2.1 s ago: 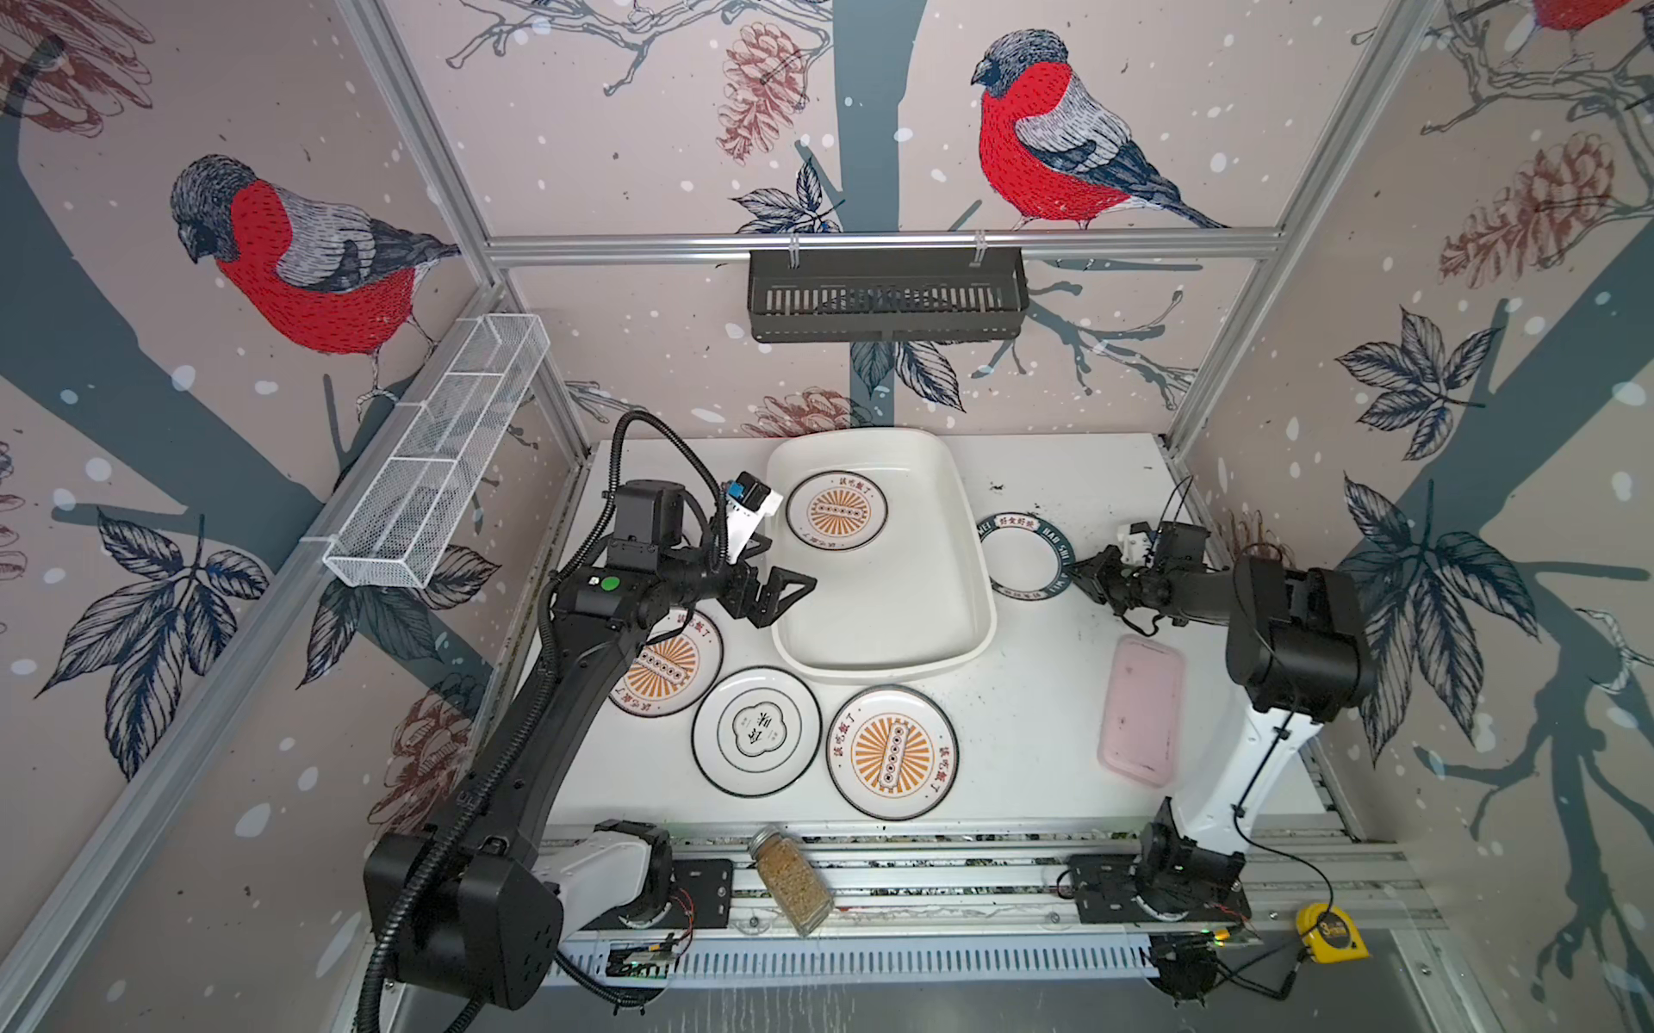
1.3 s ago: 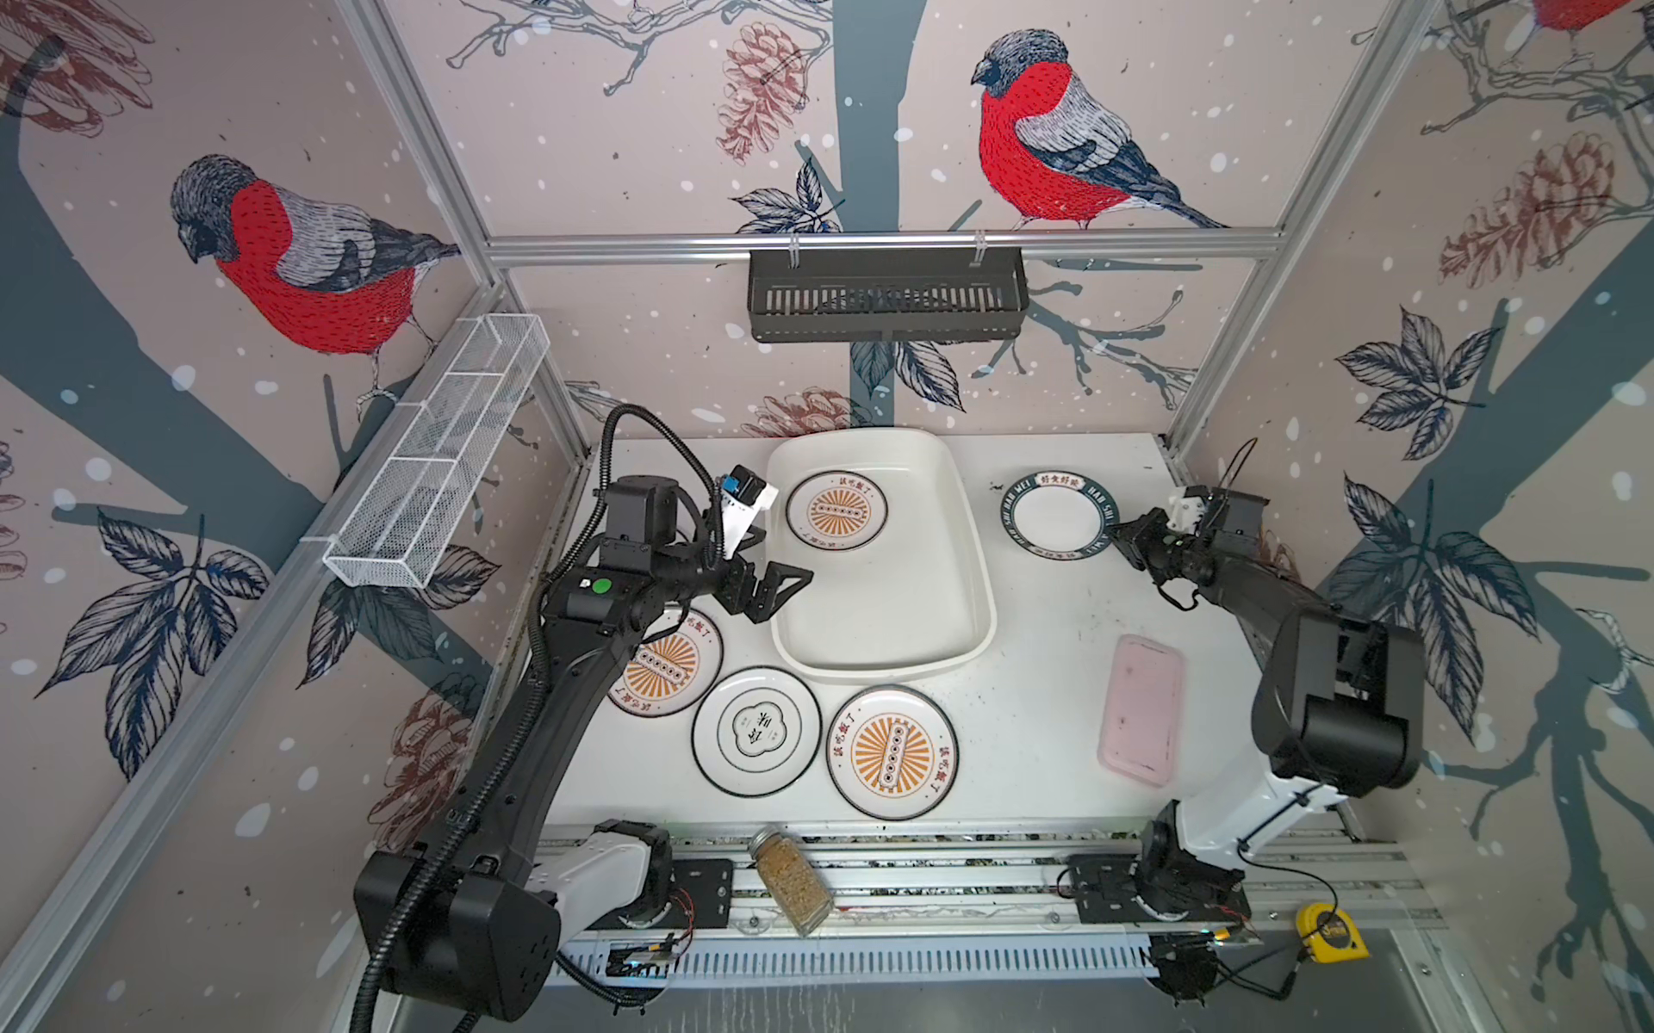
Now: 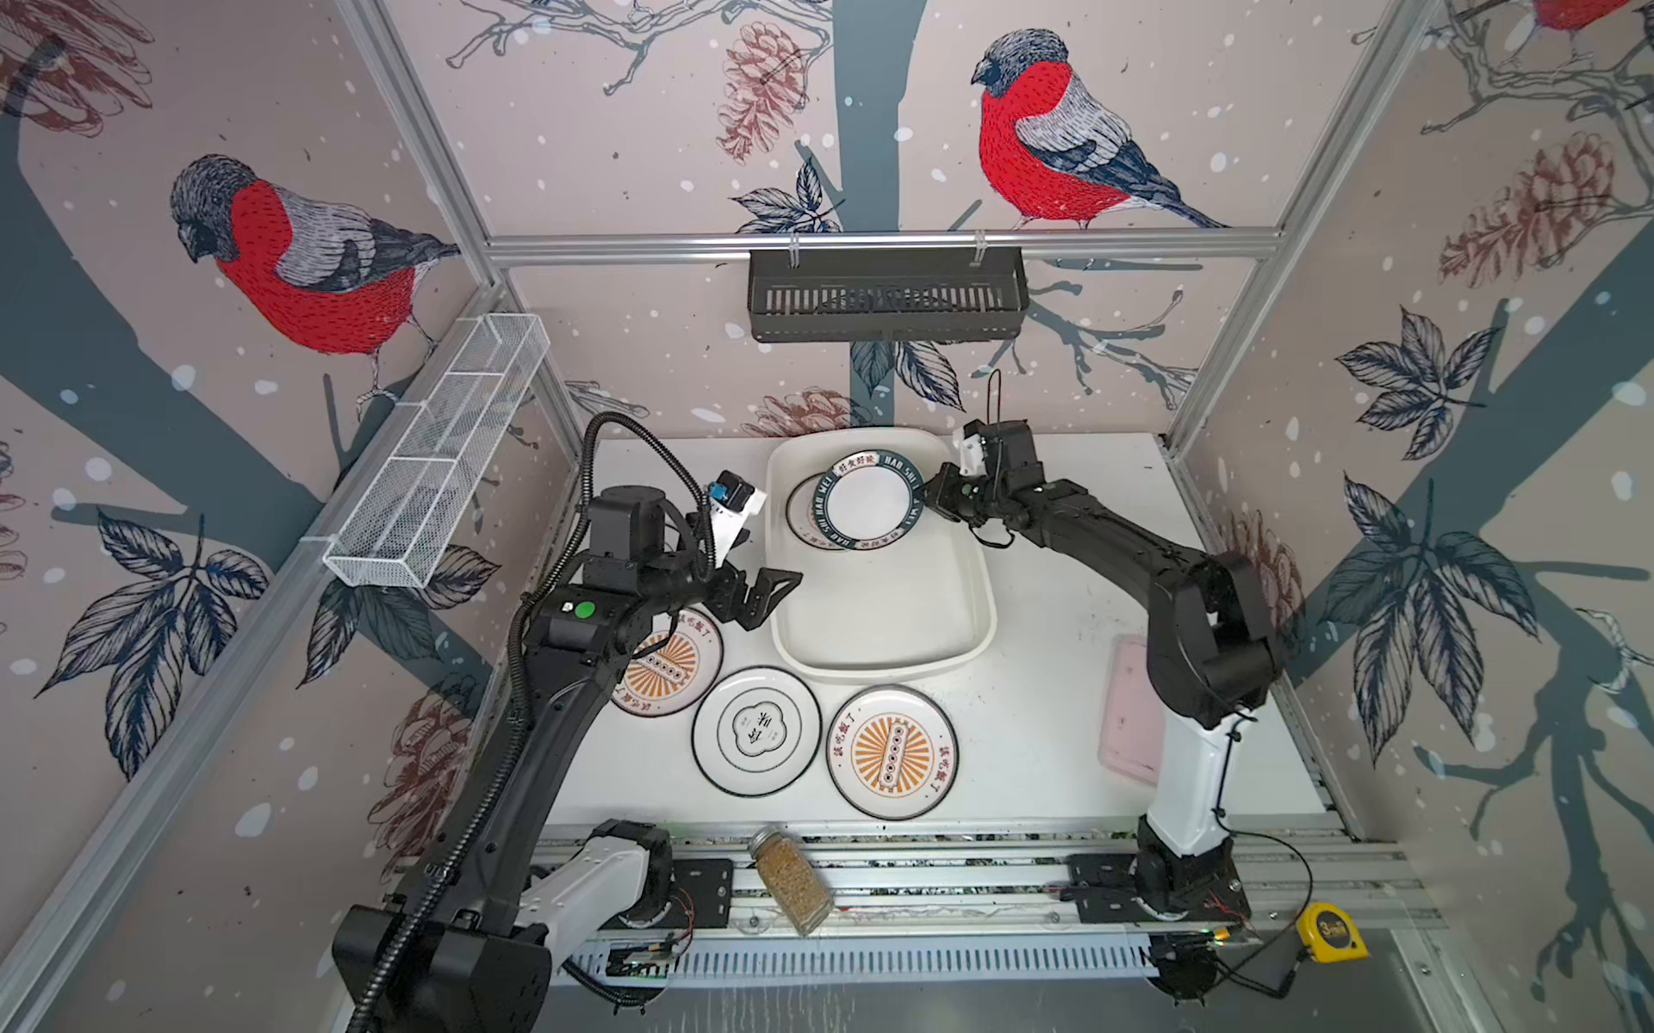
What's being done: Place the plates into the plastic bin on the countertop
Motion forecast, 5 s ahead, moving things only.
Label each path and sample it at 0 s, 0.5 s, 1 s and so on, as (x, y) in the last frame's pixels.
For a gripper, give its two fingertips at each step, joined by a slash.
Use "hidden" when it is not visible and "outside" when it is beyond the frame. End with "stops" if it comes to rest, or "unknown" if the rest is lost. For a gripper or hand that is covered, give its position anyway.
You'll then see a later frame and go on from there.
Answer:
white plate with dark green rim: (868, 498) (848, 501) (845, 506) stops
robot's right gripper: (914, 492)/(915, 493) (889, 495)/(891, 496) (887, 502)/(889, 503) (884, 501)/(890, 505) (881, 497)/(891, 503) (873, 494)/(885, 500) (892, 474)/(906, 480) (972, 570)/(988, 574) (988, 696)/(1003, 702) (976, 749)/(991, 755) (963, 759)/(979, 765)

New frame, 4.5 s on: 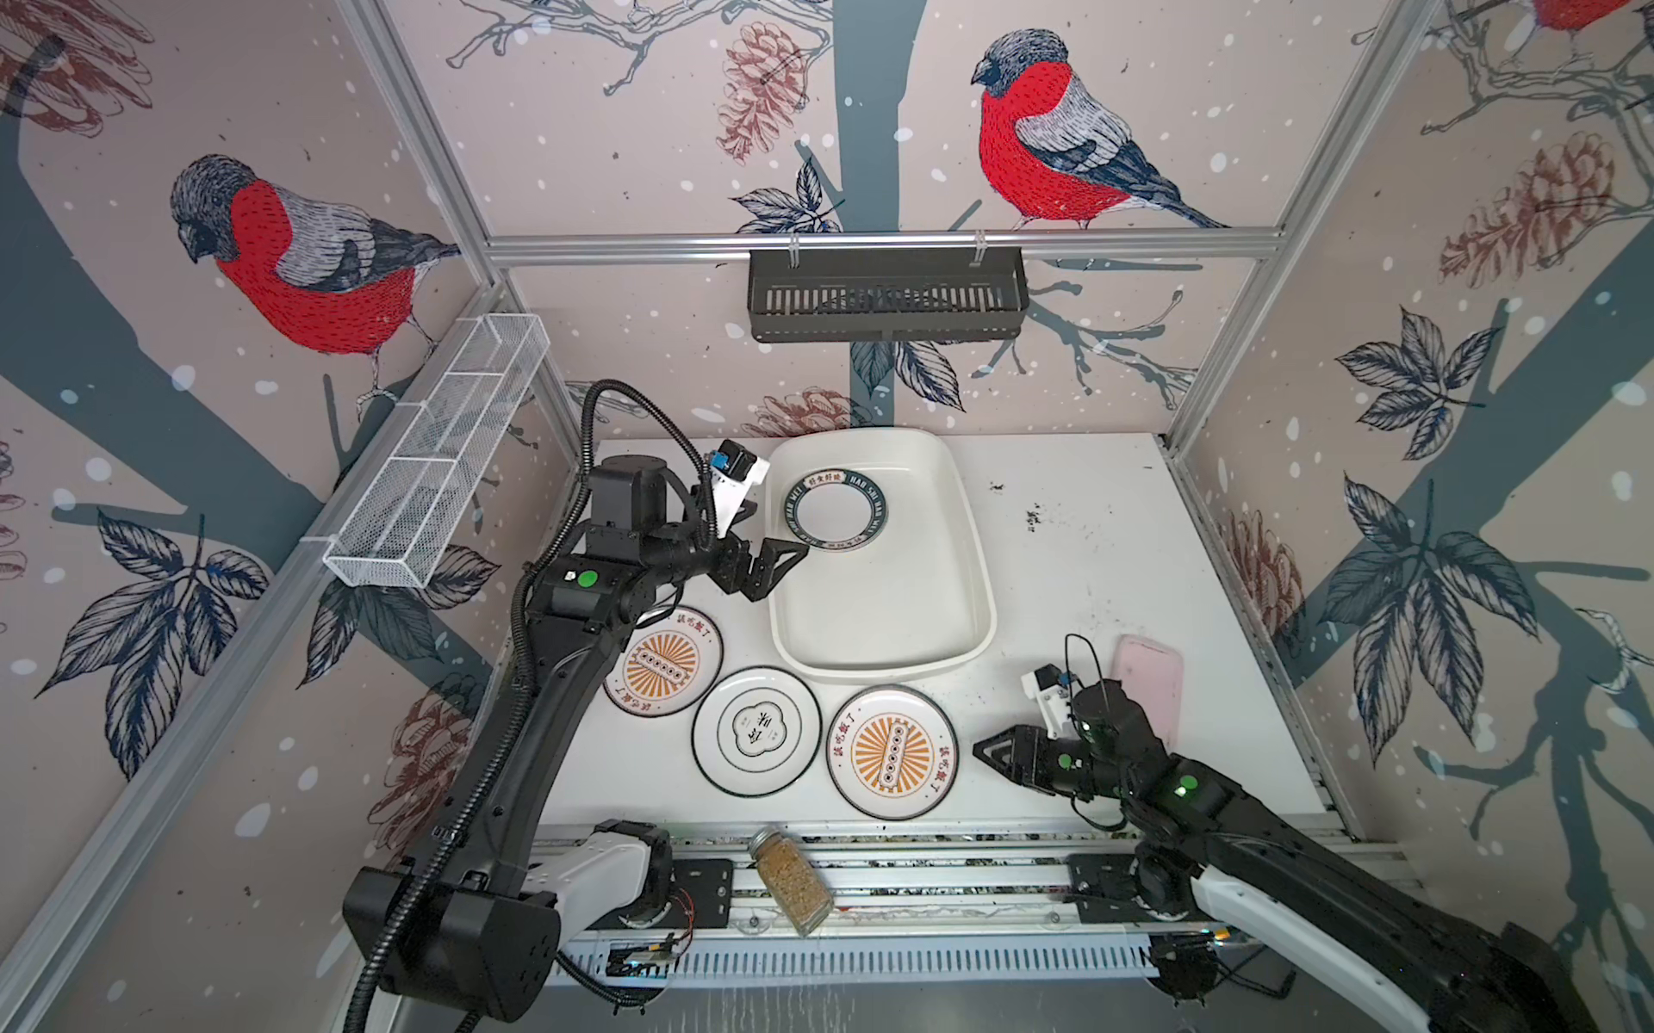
robot's right gripper: (975, 751)/(991, 757) (963, 758)/(978, 764) (955, 757)/(969, 762) (950, 755)/(962, 760) (944, 750)/(954, 755) (944, 747)/(954, 751) (944, 747)/(951, 749) (948, 748)/(952, 749) (950, 747)/(952, 747) (955, 747)/(957, 747) (965, 750)/(966, 750)

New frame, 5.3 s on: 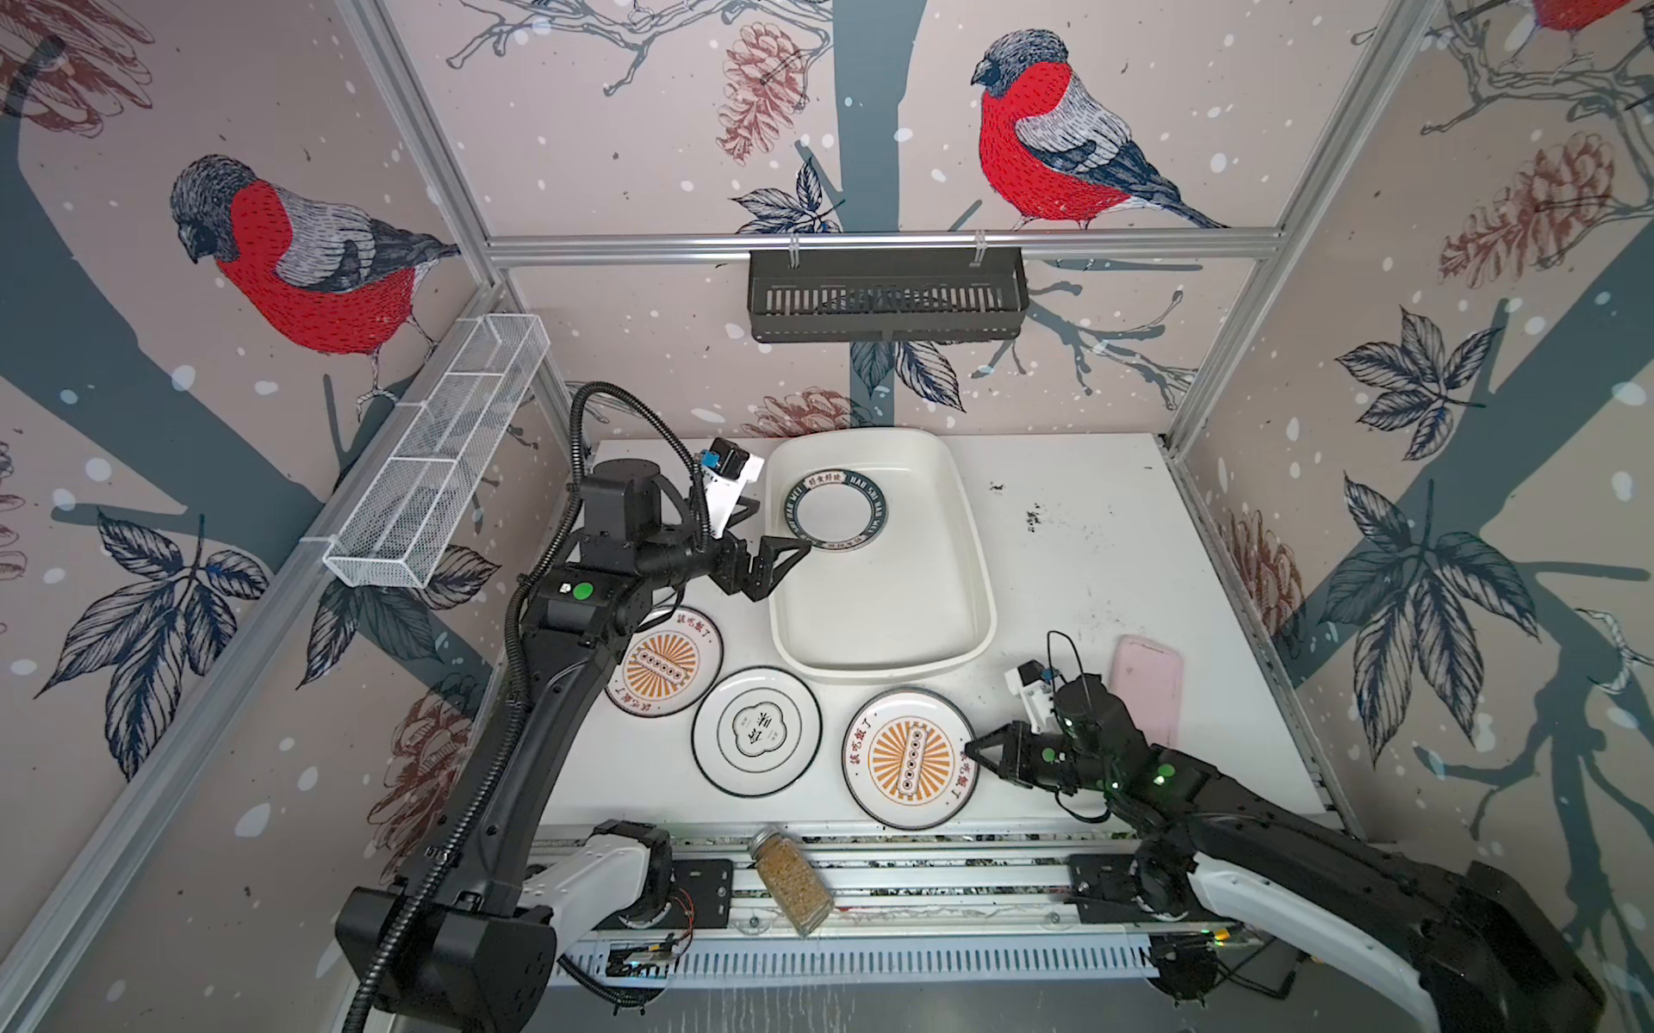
orange sunburst plate: (910, 759) (915, 759) (902, 702) (877, 575) (856, 510) (844, 494) (843, 495) (844, 497) stops
robot's left gripper: (760, 505)/(808, 545) (756, 504)/(806, 543) (711, 508)/(767, 543) (717, 507)/(771, 541) stops
robot's right gripper: (967, 749)/(968, 750) (974, 745)/(975, 746) (964, 687)/(966, 688) (935, 558)/(937, 559) (894, 492)/(896, 493) stops

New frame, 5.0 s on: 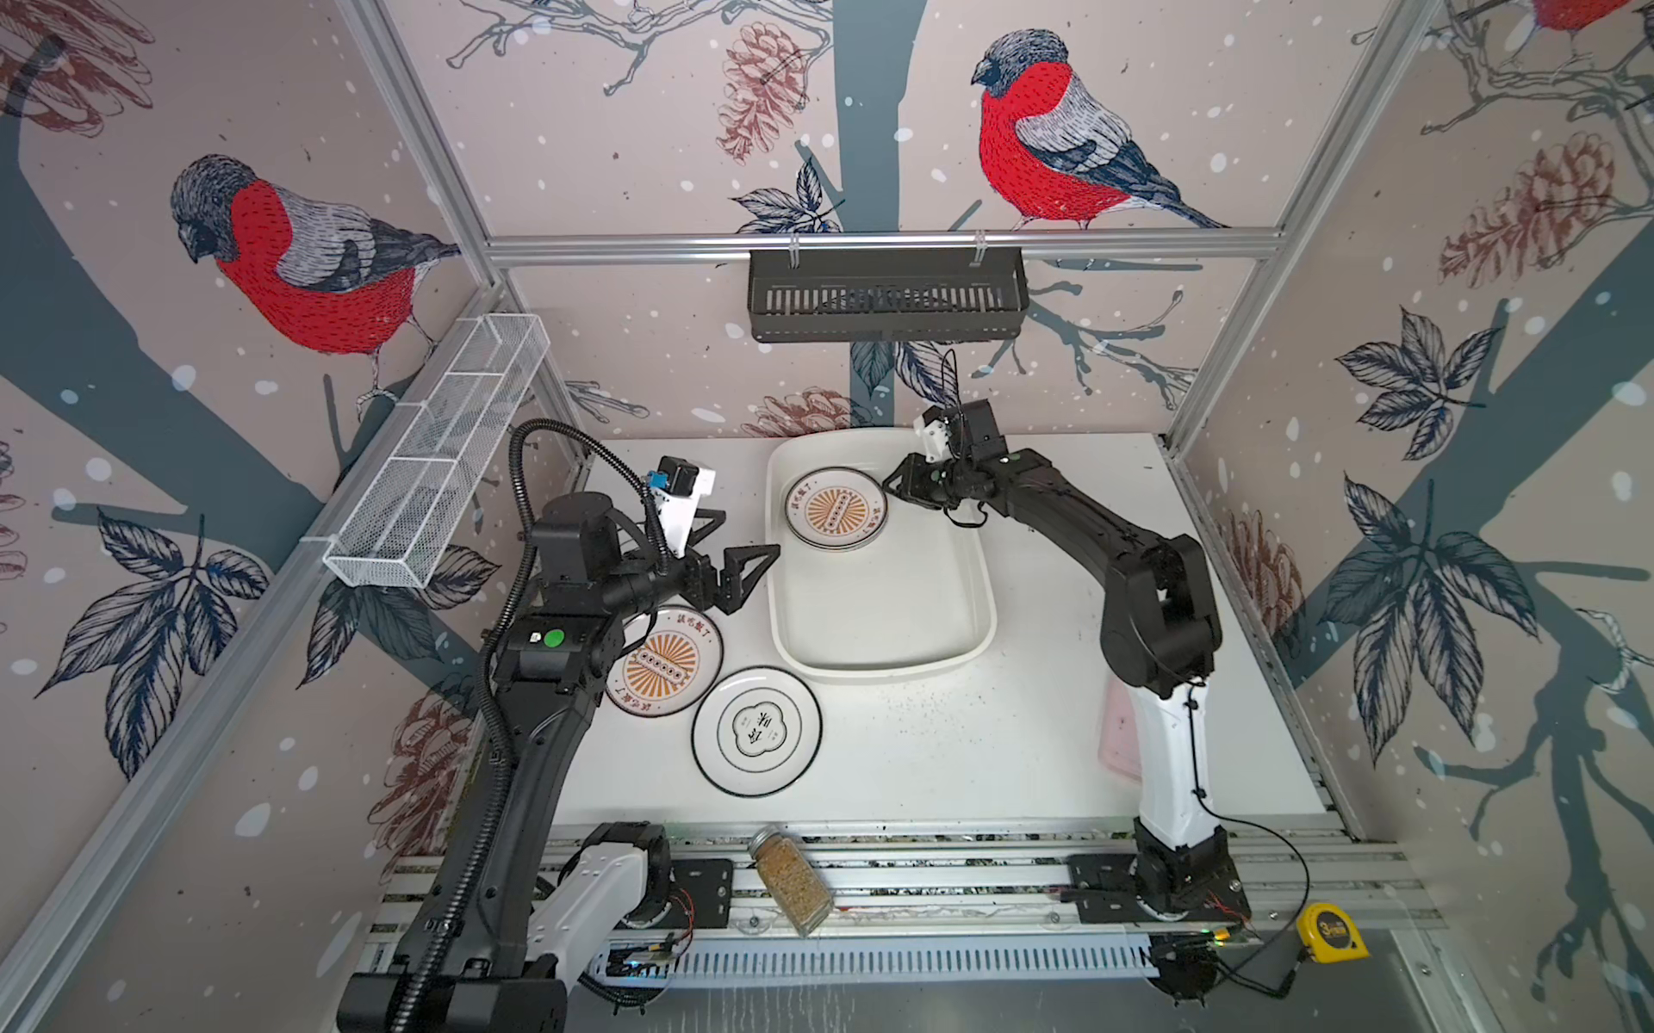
robot's right gripper: (882, 486)/(894, 490) (901, 593)/(918, 594) (893, 725)/(910, 723) (879, 749)/(898, 752) (840, 754)/(858, 760) (819, 752)/(834, 760) (810, 752)/(822, 760) (811, 752)/(821, 760) stops

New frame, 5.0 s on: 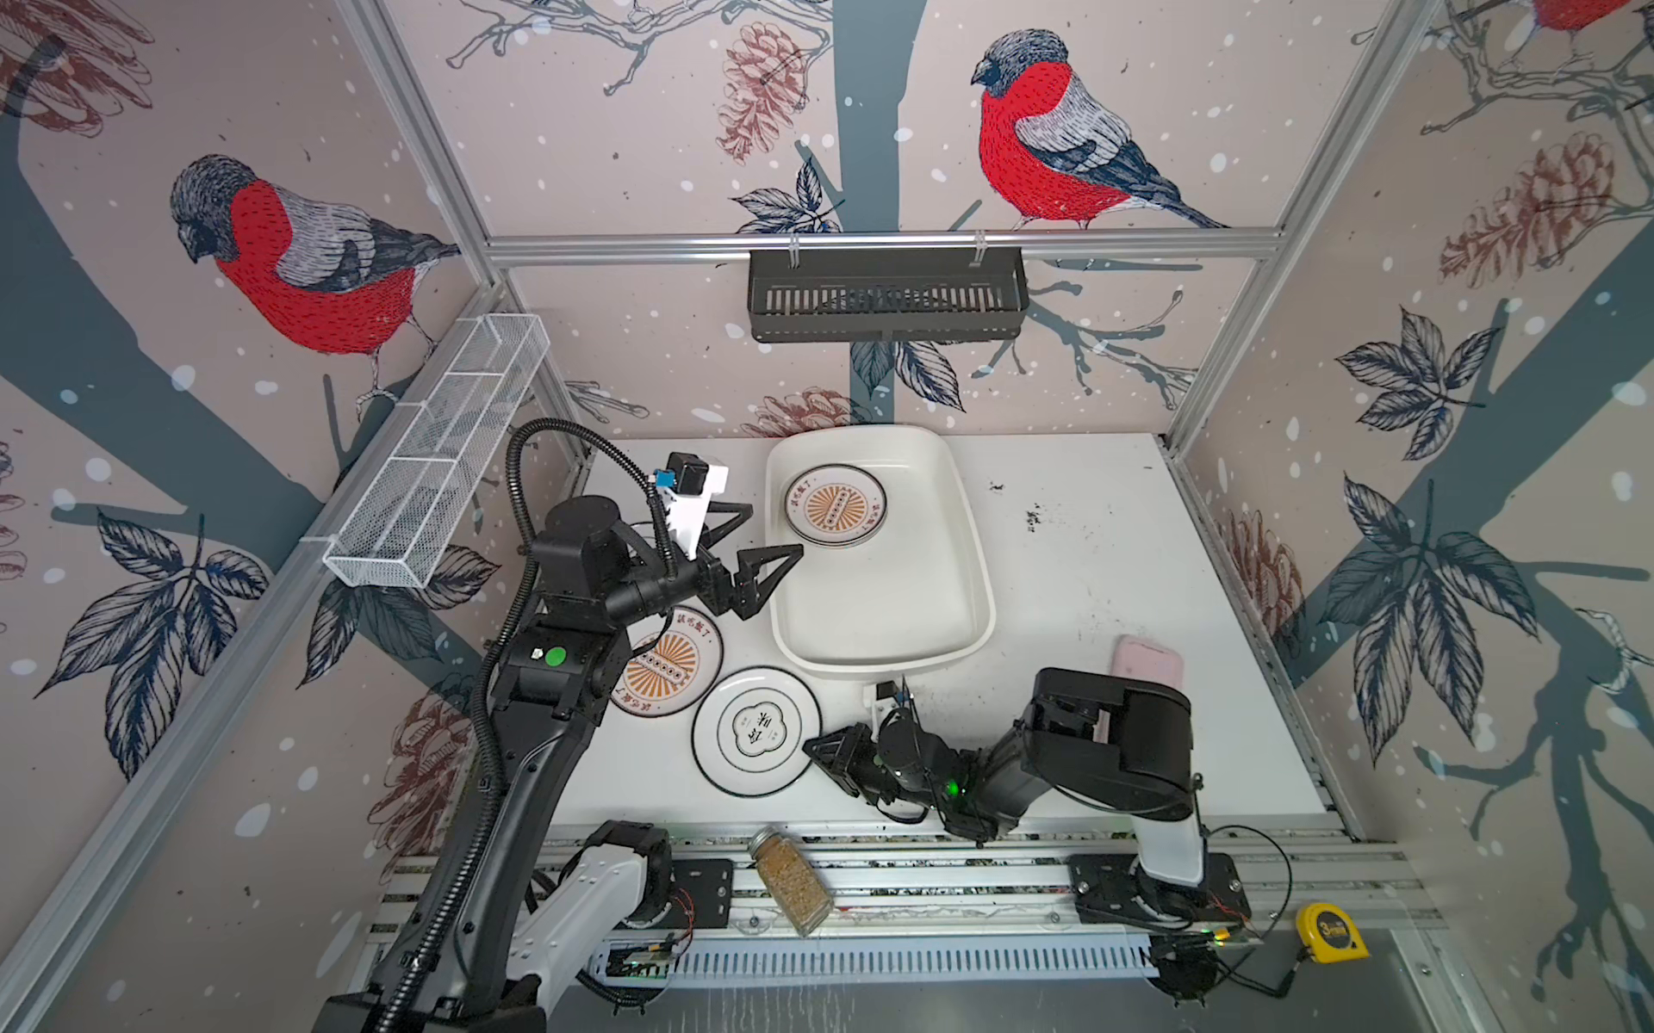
white plate with thin black rings: (757, 731) (757, 731) (761, 724) (767, 733) (768, 736) (765, 741) (758, 748) (741, 758) (762, 700) (809, 622) (848, 581)
robot's left gripper: (753, 509)/(800, 548) (753, 511)/(800, 550) (753, 511)/(800, 549) (752, 509)/(800, 547) (752, 505)/(800, 543) (750, 503)/(798, 540) (744, 496)/(794, 533) (734, 487)/(788, 526) (722, 474)/(779, 516) (725, 476)/(782, 520) (735, 485)/(789, 523)
robot's right gripper: (805, 746)/(810, 753) (808, 747)/(810, 750) (811, 747)/(812, 748) (818, 755)/(819, 756) (820, 756)/(821, 757) (820, 760)/(821, 762) (817, 763)/(818, 764) (802, 763)/(803, 764) (808, 720)/(810, 721) (894, 587)/(896, 588) (905, 569)/(907, 570)

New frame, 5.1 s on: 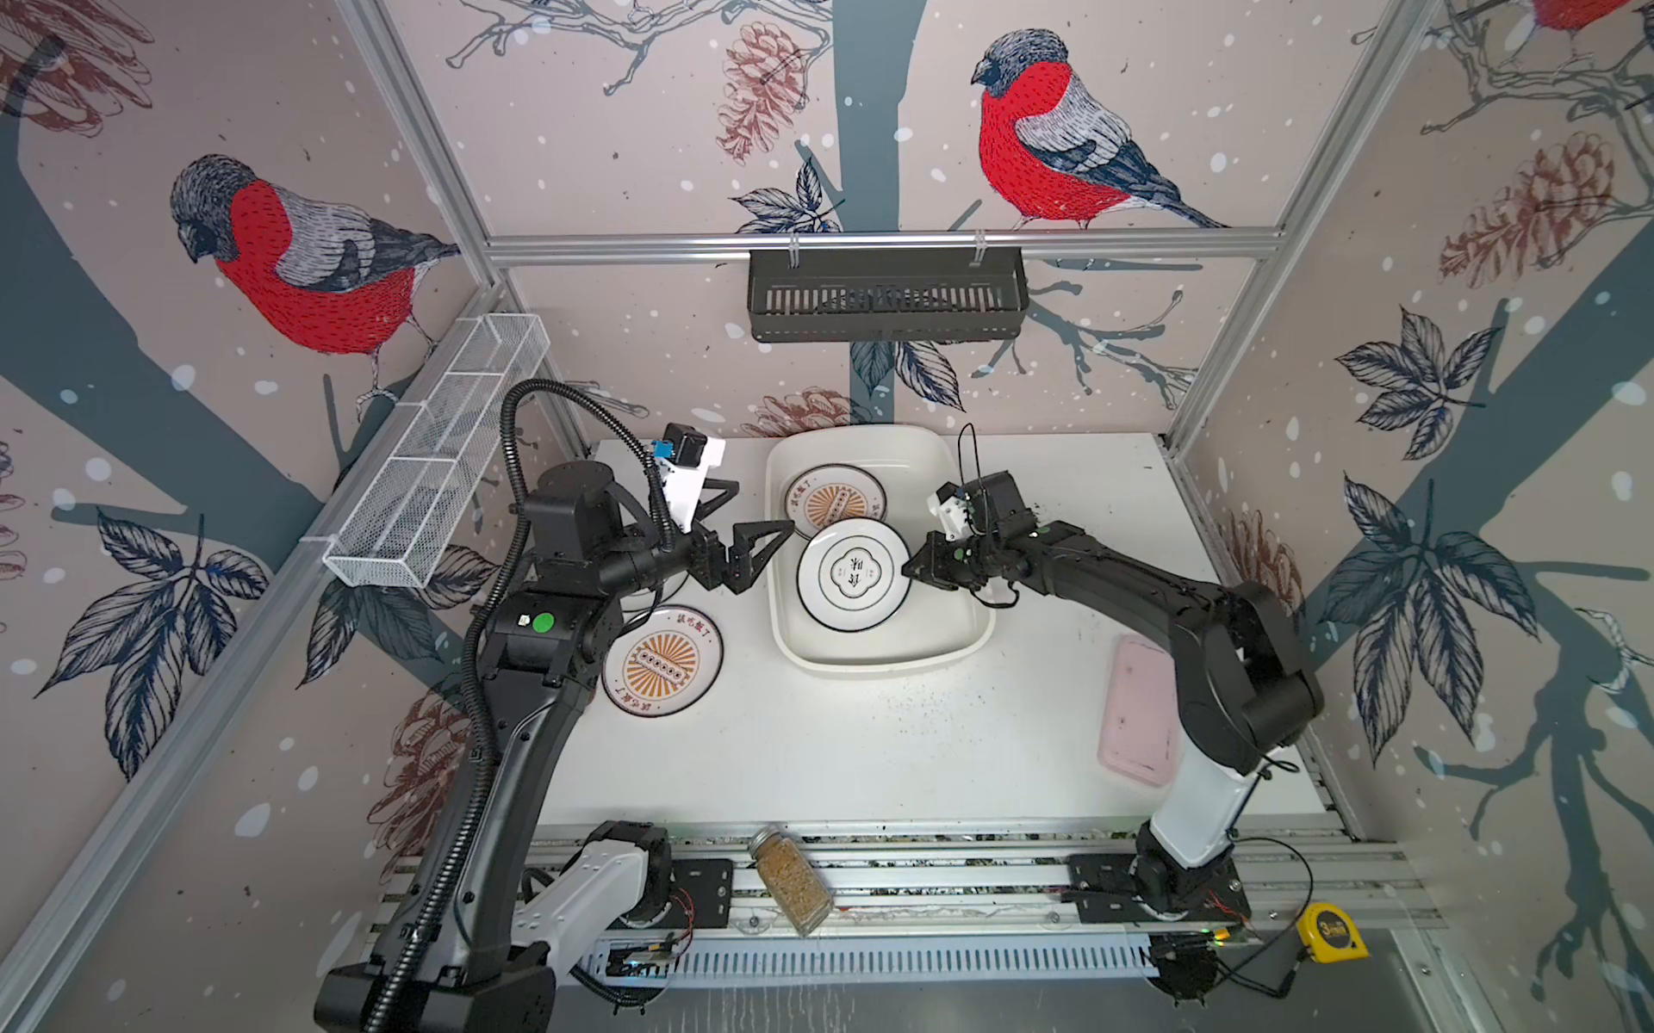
robot's left gripper: (739, 486)/(791, 524) (743, 488)/(794, 524) (744, 489)/(794, 523) (744, 489)/(794, 523) (744, 491)/(794, 524) (724, 490)/(781, 518) (690, 498)/(756, 519) (674, 522)/(739, 540) (658, 535)/(721, 548) (616, 550)/(679, 552) (577, 576)/(639, 566)
robot's right gripper: (903, 571)/(904, 571) (900, 584)/(901, 584) (901, 590)/(903, 591) (899, 594)/(902, 595) (899, 598)/(904, 599) (897, 593)/(908, 596) (901, 567)/(917, 571) (911, 540)/(927, 543) (913, 566)/(930, 568) (915, 585)/(932, 587) (918, 585)/(935, 588)

